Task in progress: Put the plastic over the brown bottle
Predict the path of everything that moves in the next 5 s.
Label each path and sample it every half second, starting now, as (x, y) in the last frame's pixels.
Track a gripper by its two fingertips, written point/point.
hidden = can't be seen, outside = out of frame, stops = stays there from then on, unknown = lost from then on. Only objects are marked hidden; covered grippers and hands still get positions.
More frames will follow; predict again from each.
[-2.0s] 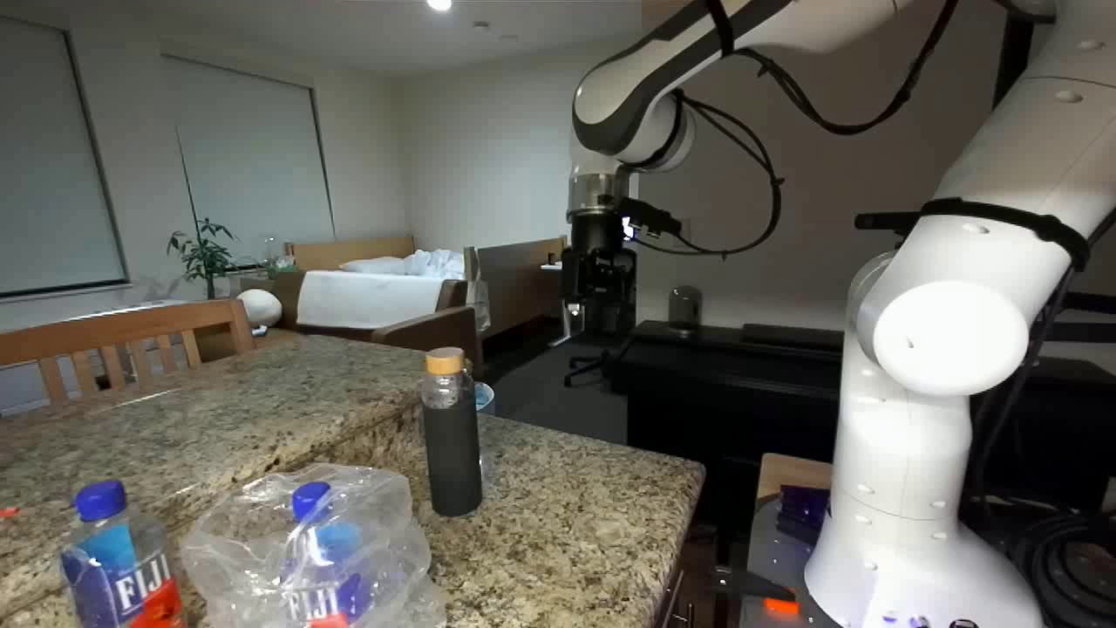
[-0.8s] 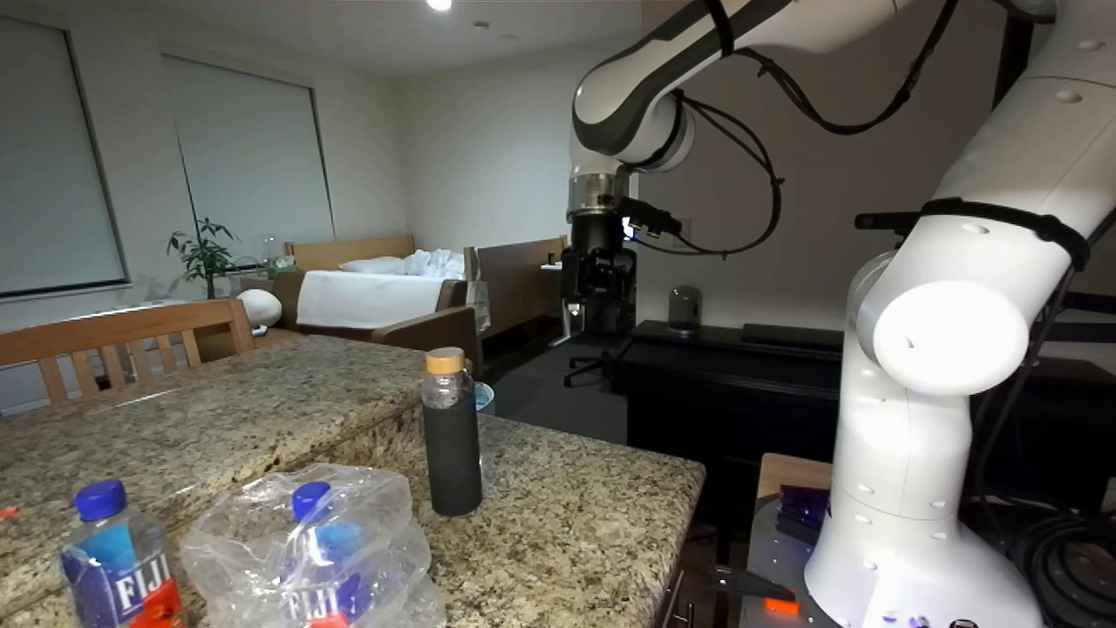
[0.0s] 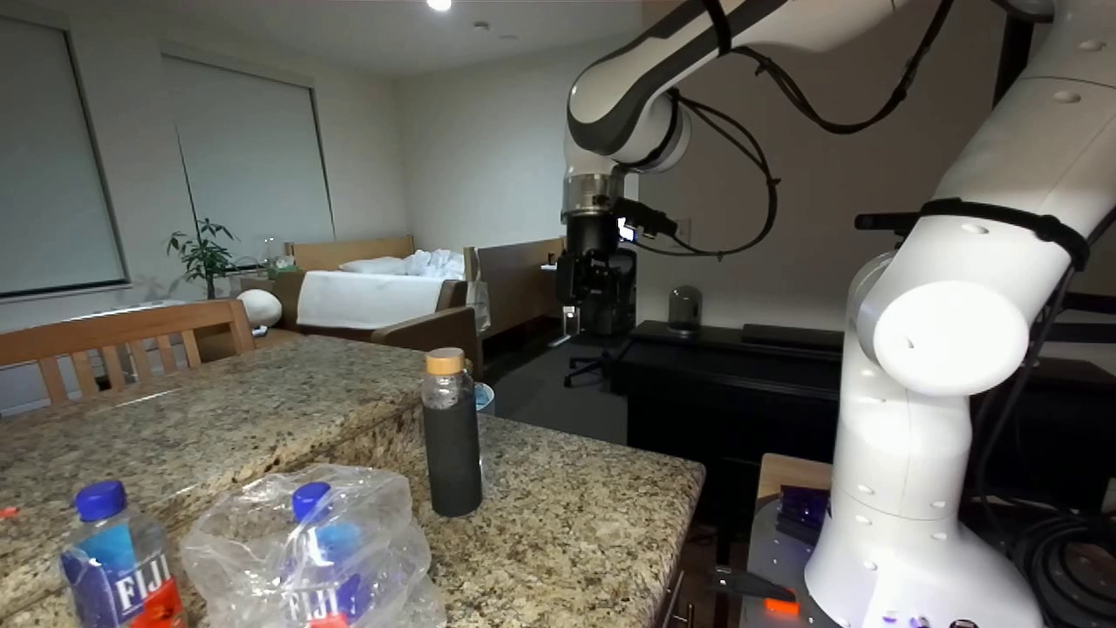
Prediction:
gripper: (604, 335)/(574, 337) (558, 374)/(526, 386) (493, 371)/(455, 391) (419, 374)/(378, 402) (332, 422)/(297, 463) (292, 469)/(285, 514) (271, 543)/(275, 599) (272, 557)/(278, 614) (268, 565)/(265, 594) (308, 564)/(307, 569) (324, 521)/(321, 526)

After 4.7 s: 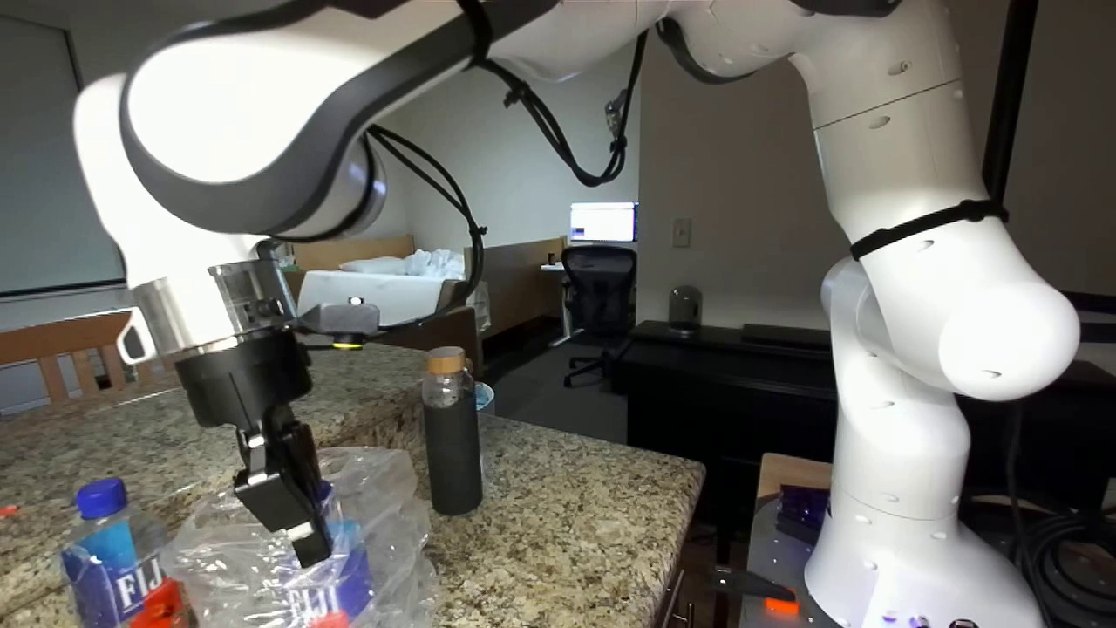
clear plastic air-cushion wrap: (305, 553) (312, 531) (319, 509) (302, 453) (305, 379) (307, 306) (329, 264) (380, 268) (431, 273) (456, 288) (450, 315)
gripper: (319, 553)/(318, 559) (324, 503)/(321, 507) (314, 448)/(310, 450) (283, 380)/(277, 381) (267, 309)/(262, 308) (274, 229)/(268, 226) (304, 173)/(296, 171) (367, 168)/(361, 167) (418, 206)/(412, 206) (434, 243)/(429, 243) (431, 268)/(426, 269)

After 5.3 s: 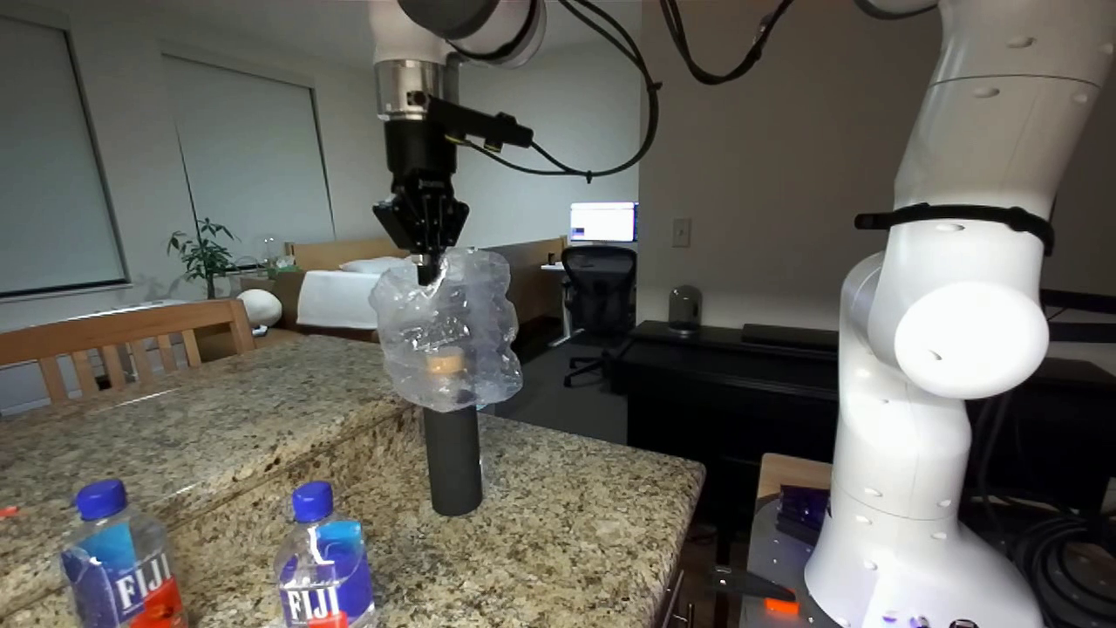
clear plastic air-cushion wrap: (446, 330) (452, 370) (461, 401) (463, 417) (462, 420) (462, 420) (464, 421) (469, 424) (462, 431) (452, 442) (450, 445)
gripper: (433, 285)/(428, 287) (444, 328)/(439, 330) (458, 348)/(446, 354) (463, 339)/(430, 355) (471, 334)/(428, 351) (471, 342)/(429, 358) (470, 342)/(445, 351) (460, 341)/(456, 343) (448, 348)/(443, 350) (435, 365)/(429, 366) (439, 368)/(434, 370)

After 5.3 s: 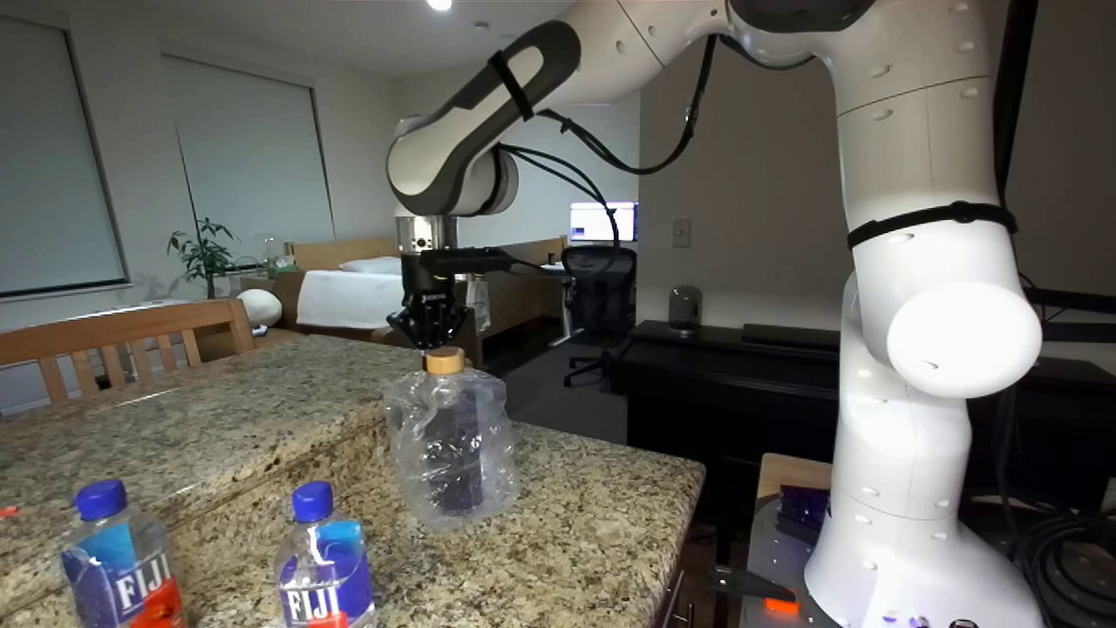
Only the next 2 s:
gripper: (435, 370)/(430, 372) (436, 365)/(414, 370) (430, 330)/(380, 337) (424, 310)/(364, 320) (437, 305)/(372, 325)

